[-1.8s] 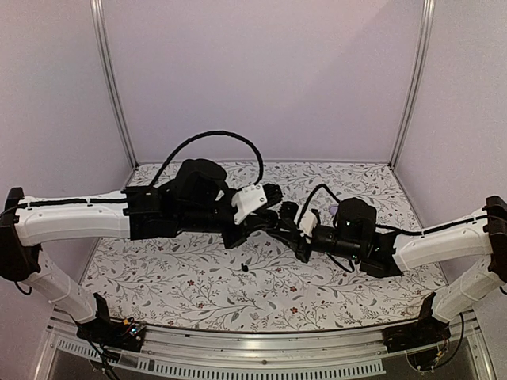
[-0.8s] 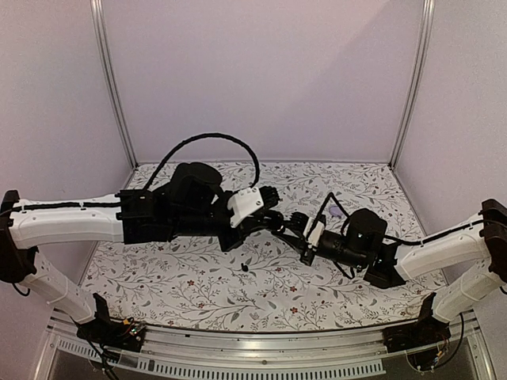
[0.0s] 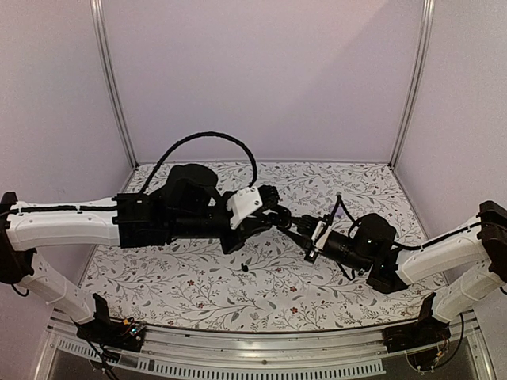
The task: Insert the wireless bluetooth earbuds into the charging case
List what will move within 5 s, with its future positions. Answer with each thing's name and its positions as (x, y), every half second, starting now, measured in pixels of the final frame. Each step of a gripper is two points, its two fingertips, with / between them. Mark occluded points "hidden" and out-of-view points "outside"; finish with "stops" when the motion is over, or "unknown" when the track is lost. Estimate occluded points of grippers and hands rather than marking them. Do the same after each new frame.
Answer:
black charging case: (280, 217) (282, 213) (281, 213) (280, 212) (278, 213) (276, 217) (274, 221) (274, 223) (292, 219) (312, 214) (313, 214)
first black earbud: (277, 218) (279, 214) hidden hidden hidden hidden hidden (270, 223) (288, 219) (307, 215) (308, 215)
robot's left gripper: (267, 220)/(269, 226) (270, 216)/(272, 221) (273, 213)/(275, 218) (273, 213)/(276, 219) (275, 213)/(278, 219) (276, 218)/(279, 224) (273, 218)/(278, 231) (252, 210)/(261, 231) (234, 227)/(242, 241) (236, 249)/(243, 263) (237, 256)/(241, 271)
robot's right gripper: (279, 226)/(283, 218) (281, 224)/(285, 216) (280, 223)/(284, 215) (278, 223)/(282, 215) (277, 222)/(282, 214) (276, 226)/(280, 218) (272, 231)/(276, 224) (273, 234)/(276, 227) (295, 227)/(298, 221) (311, 225)/(314, 220) (311, 225)/(314, 220)

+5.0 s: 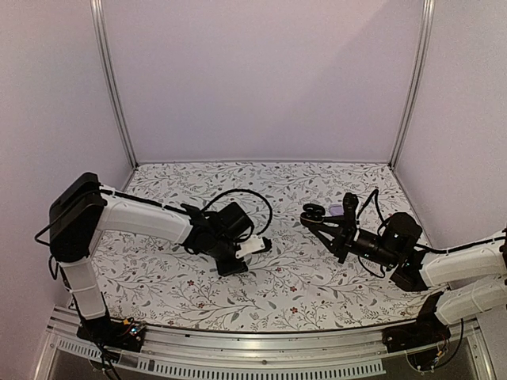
second black earbud: (245, 268) (247, 261) (245, 255) (245, 254) (244, 255) (240, 262) (235, 287) (235, 287) (235, 287) (237, 285) (245, 250)
robot's left gripper: (237, 256)/(241, 271) (243, 245)/(247, 258) (247, 240)/(252, 251) (243, 242)/(250, 249) (241, 249)/(246, 253) (240, 259)/(242, 262) (237, 282)/(240, 288) (235, 281)/(239, 288) (235, 283)/(239, 290) (235, 285)/(237, 288) (244, 253)/(246, 255)

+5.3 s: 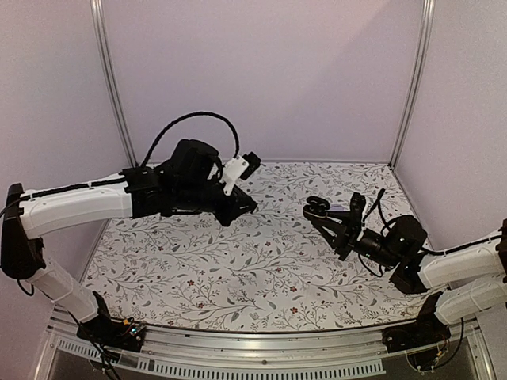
black charging case: (316, 208) (307, 215) (305, 214) (304, 212) (305, 211) (306, 210) (307, 209) (307, 209) (307, 208) (306, 208) (294, 224)
first black earbud: (311, 208) (303, 215) (300, 214) (299, 212) hidden hidden hidden hidden hidden hidden hidden
second black earbud: (255, 207) (275, 191) (290, 205) (294, 205) (296, 205) (299, 205) (301, 205) (301, 206) (302, 207) (301, 207) (289, 224)
robot's left gripper: (253, 204)/(255, 206) (273, 184)/(275, 187) (288, 199)/(290, 202) (292, 200)/(294, 204) (295, 202)/(297, 205) (295, 202)/(297, 205) (296, 199)/(299, 203) (295, 199)/(298, 204) (294, 201)/(299, 209) (282, 195)/(291, 213) (266, 201)/(268, 222)
robot's right gripper: (313, 220)/(317, 214) (305, 227)/(309, 220) (303, 225)/(306, 218) (301, 224)/(304, 218) (301, 225)/(304, 218) (302, 224)/(305, 217) (303, 221)/(306, 215) (303, 222)/(306, 215) (303, 220)/(307, 214) (304, 220)/(307, 213) (296, 237)/(297, 229)

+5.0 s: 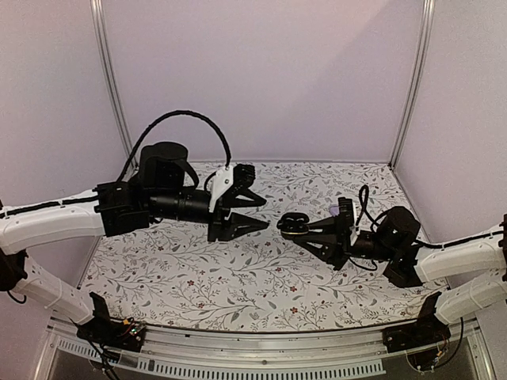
black charging case: (293, 226) (290, 242) (287, 249) (286, 250) stops
second black earbud: (288, 225) (285, 243) (283, 250) (281, 250) stops
robot's left gripper: (265, 204)/(267, 226) (270, 222)/(266, 254) (277, 226)/(272, 259) (282, 230)/(277, 260) (277, 226)/(272, 261) (267, 218)/(264, 255) (272, 225)/(267, 261) (272, 225)/(268, 260) (274, 227)/(269, 262) (277, 230)/(272, 265) (283, 229)/(279, 262)
robot's right gripper: (295, 238)/(296, 230) (294, 255)/(292, 246) (292, 261)/(290, 253) (291, 261)/(289, 253) (291, 262)/(288, 254) stops

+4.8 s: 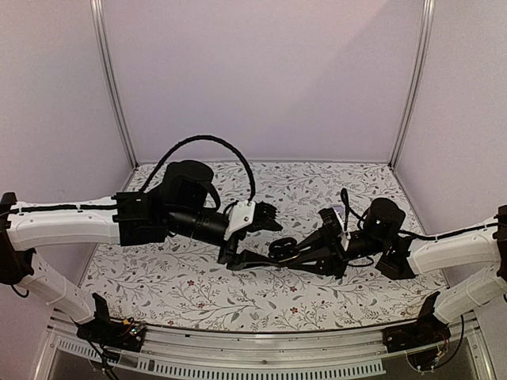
black charging case: (284, 251) (283, 251) (283, 252) (283, 252) (283, 251) (284, 250) (285, 240) (288, 238) (282, 248) (276, 256) (273, 259)
robot's left gripper: (281, 229)/(278, 262) (287, 231)/(284, 263) (296, 232)/(291, 264) (302, 234)/(298, 265) (308, 230)/(305, 260) (311, 225)/(309, 255) (304, 205)/(307, 241) (289, 190)/(291, 238) (264, 197)/(271, 236) (265, 216)/(272, 250) (266, 219)/(273, 252)
robot's right gripper: (289, 265)/(286, 257) (287, 265)/(284, 258) (287, 267)/(284, 259) (286, 267)/(283, 259) (285, 266)/(282, 258) (284, 264)/(282, 257) (285, 255)/(283, 248) (289, 251)/(287, 244) (284, 261)/(283, 255) (278, 268)/(278, 262) (278, 271)/(277, 266)

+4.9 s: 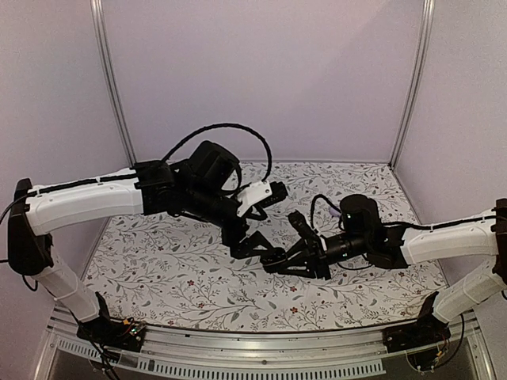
black charging case: (273, 260) (273, 259) (273, 259) (272, 262) (271, 263) (271, 263) (271, 262) (271, 259) (277, 247) stops
robot's left gripper: (265, 219)/(273, 252) (265, 222)/(273, 254) (260, 215)/(267, 246) (252, 222)/(251, 261) (260, 232)/(258, 270) (262, 232)/(263, 268) (266, 226)/(270, 262) (265, 222)/(264, 261) (256, 204)/(262, 234) (259, 229)/(259, 252) (268, 235)/(268, 253)
robot's right gripper: (278, 271)/(277, 266) (277, 271)/(276, 265) (277, 272)/(276, 266) (277, 275)/(276, 269) (277, 278)/(275, 272) (276, 276)/(274, 270) (276, 275)/(274, 269) (275, 272)/(274, 265) (281, 258)/(281, 250) (280, 260)/(280, 253) (280, 262)/(279, 255)

